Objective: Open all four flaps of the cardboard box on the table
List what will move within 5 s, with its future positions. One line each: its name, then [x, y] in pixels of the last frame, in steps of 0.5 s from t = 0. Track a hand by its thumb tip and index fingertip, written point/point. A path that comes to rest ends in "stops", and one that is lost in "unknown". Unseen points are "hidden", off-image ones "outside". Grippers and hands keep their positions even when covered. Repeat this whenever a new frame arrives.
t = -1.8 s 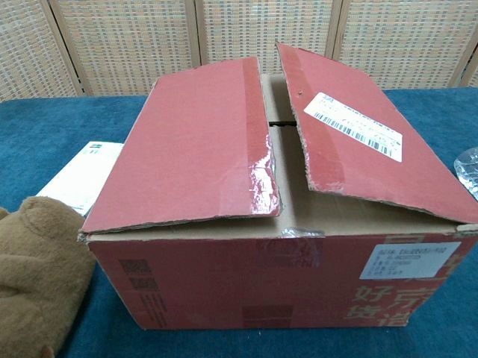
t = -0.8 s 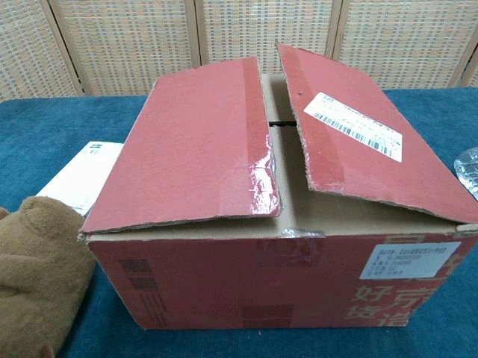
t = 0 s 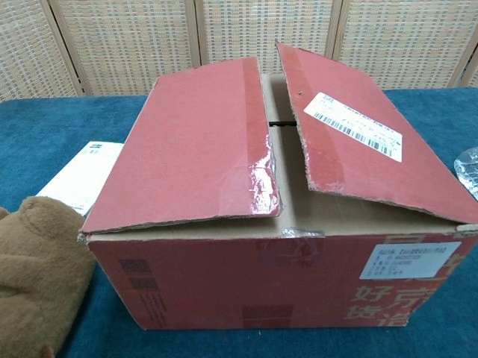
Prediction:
red cardboard box: [273, 193] [273, 193] [273, 193] [273, 193] [273, 193] [273, 193] [274, 193] [274, 193] [290, 180] stops
right robot hand: outside [397, 0]/[317, 21] [377, 2]/[300, 40] [347, 16]/[275, 68] [327, 45]/[263, 94] [325, 65]/[271, 112] [326, 65]/[288, 121] [355, 10]/[320, 76] [397, 0]/[359, 25] outside outside

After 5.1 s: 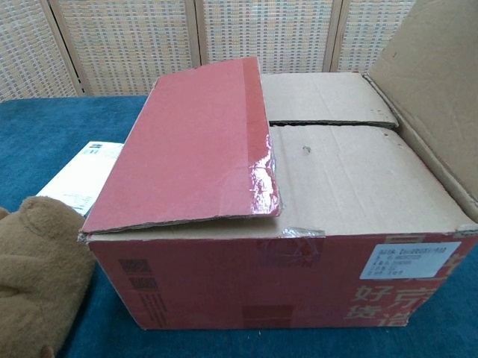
red cardboard box: [288, 183] [272, 197] [272, 197] [272, 197] [272, 197] [272, 197] [272, 197] [272, 197] [271, 196] [271, 195] [258, 187]
left robot hand: outside outside outside [73, 60]/[143, 2] [157, 65]/[231, 35] [230, 66]/[293, 80] [268, 75]/[313, 110] [260, 84]/[282, 130] [245, 62]/[267, 110] [208, 19]/[236, 57] outside

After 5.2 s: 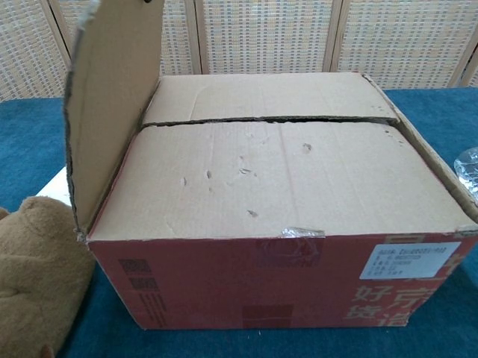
red cardboard box: [251, 183] [232, 178] [242, 191] [251, 197] [251, 197] [251, 197] [251, 197] [251, 197] [251, 196] [253, 188] [254, 172]
left robot hand: outside outside outside outside [111, 78]/[170, 3] [139, 107]/[196, 23] [155, 126]/[209, 43] [161, 132]/[214, 51] [166, 115]/[216, 36] [163, 64]/[209, 0] [158, 12]/[203, 0]

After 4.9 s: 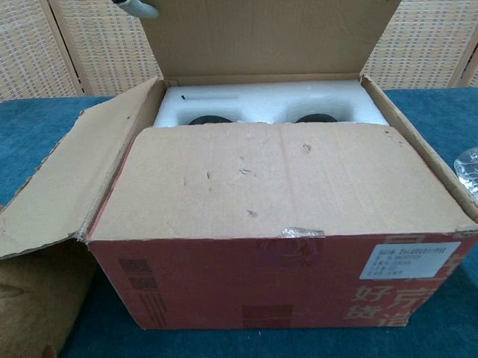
red cardboard box: [254, 172] [253, 173] [252, 186] [251, 197] [251, 197] [251, 197] [251, 197] [252, 196] [256, 191] [262, 175] [255, 157]
left robot hand: [156, 14]/[202, 0] [164, 2]/[209, 0] [164, 12]/[205, 0] [182, 11]/[192, 11] [192, 50]/[199, 64] [203, 90]/[210, 101] [205, 118]/[212, 123] [204, 121]/[212, 125] [201, 63]/[214, 82] [188, 16]/[212, 42] outside

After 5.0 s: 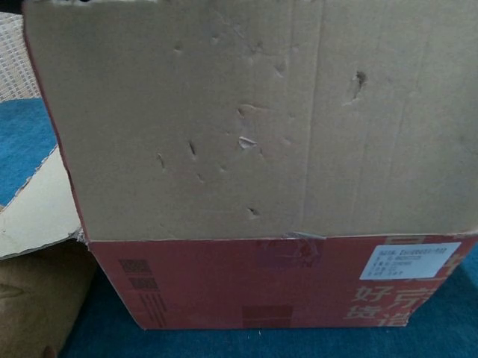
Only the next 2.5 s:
red cardboard box: [255, 157] [249, 154] [246, 172] [248, 220] [254, 219] [254, 219]
left robot hand: outside [148, 46]/[183, 19] [127, 10]/[179, 0] [142, 100]/[152, 61] [136, 57]/[129, 31] [64, 31]/[54, 7]

